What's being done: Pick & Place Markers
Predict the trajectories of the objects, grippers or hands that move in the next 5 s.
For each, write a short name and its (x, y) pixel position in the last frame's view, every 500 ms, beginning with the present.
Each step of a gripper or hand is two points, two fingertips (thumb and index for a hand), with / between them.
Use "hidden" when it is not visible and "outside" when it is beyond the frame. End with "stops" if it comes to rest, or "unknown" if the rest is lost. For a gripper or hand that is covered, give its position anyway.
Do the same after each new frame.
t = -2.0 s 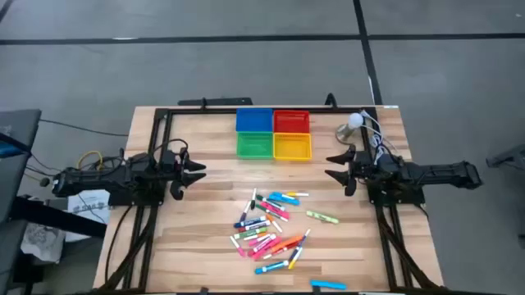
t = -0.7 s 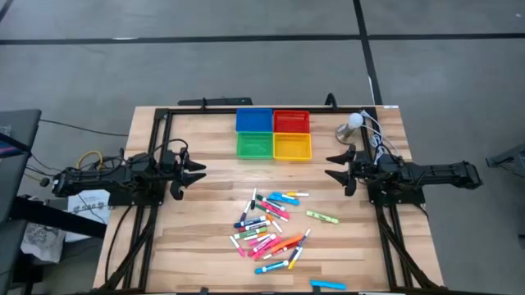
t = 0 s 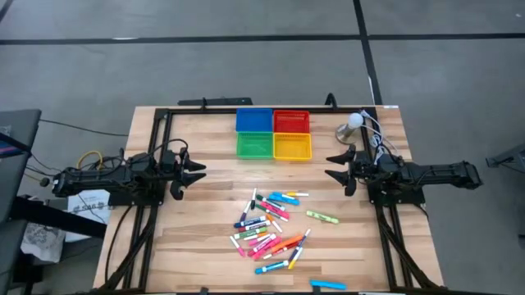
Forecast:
robot's right gripper: (325, 171)/(326, 159) (325, 171)/(326, 159) (325, 171)/(326, 159) (325, 171)/(326, 159) (325, 169)/(326, 160) (331, 162)/(331, 152) (331, 179)/(331, 168) (331, 205)/(332, 192) (328, 217)/(329, 204) (321, 220)/(322, 208) (316, 223)/(317, 211)

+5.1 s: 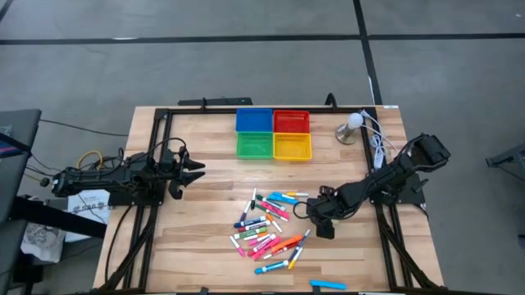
light green highlighter: hidden (323, 217) (325, 214) (320, 211) (315, 209) (310, 197) (307, 165) (307, 133) (301, 112) hidden hidden
robot's right gripper: (316, 223)/(317, 211) (316, 218)/(316, 215) (317, 216)/(317, 214) (308, 214)/(307, 212) (324, 212)/(321, 210) (301, 199)/(301, 196) (298, 166)/(299, 164) (309, 120)/(311, 118) (297, 104)/(298, 101) (287, 115)/(287, 113) (287, 123)/(287, 120)

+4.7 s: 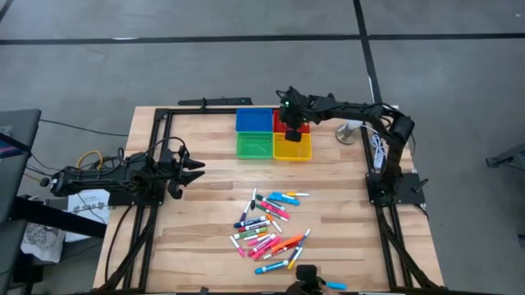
human hand: (319, 293)/(321, 285) (316, 291)/(319, 283) (314, 289)/(318, 282) (312, 288)/(316, 280) (313, 290)/(315, 279) (315, 291)/(313, 278) outside outside outside outside outside
robot's right gripper: (288, 121)/(288, 119) (288, 124)/(288, 121) (287, 125)/(287, 121) (287, 124)/(287, 121) (287, 124)/(287, 120) (286, 119)/(286, 109) (276, 128)/(276, 117) (288, 180)/(287, 168) (294, 231)/(291, 218) (295, 247)/(291, 235) (295, 241)/(291, 230)

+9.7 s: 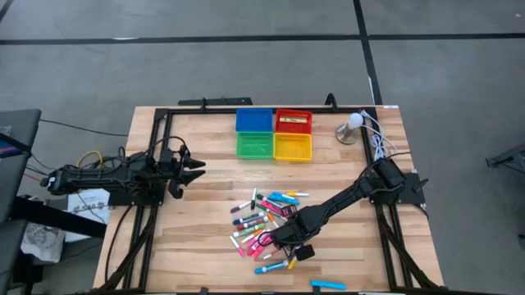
orange highlighter: hidden hidden (276, 213) (271, 214) (271, 205) (279, 176) (283, 138) (292, 117) (293, 123) stops
human hand: outside outside outside outside outside outside outside outside (325, 283)/(327, 275) (324, 286)/(324, 277) (314, 293)/(316, 288)
robot's right gripper: (292, 236)/(291, 233) (296, 230)/(295, 227) (280, 218)/(279, 215) (277, 218)/(275, 217) (272, 211)/(272, 209) (279, 178)/(279, 175) (285, 137)/(285, 134) (295, 118)/(295, 115) (297, 121)/(297, 118) (296, 123)/(296, 117) (276, 136)/(275, 131)

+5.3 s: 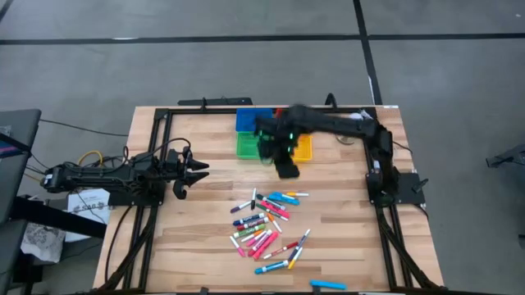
robot's right gripper: (278, 172)/(276, 166) (271, 210)/(270, 204) (285, 210)/(284, 200) (290, 209)/(289, 198) (320, 236)/(317, 224) (338, 274)/(335, 260) (345, 293)/(342, 280) (335, 293)/(333, 280) outside/(326, 283) stops

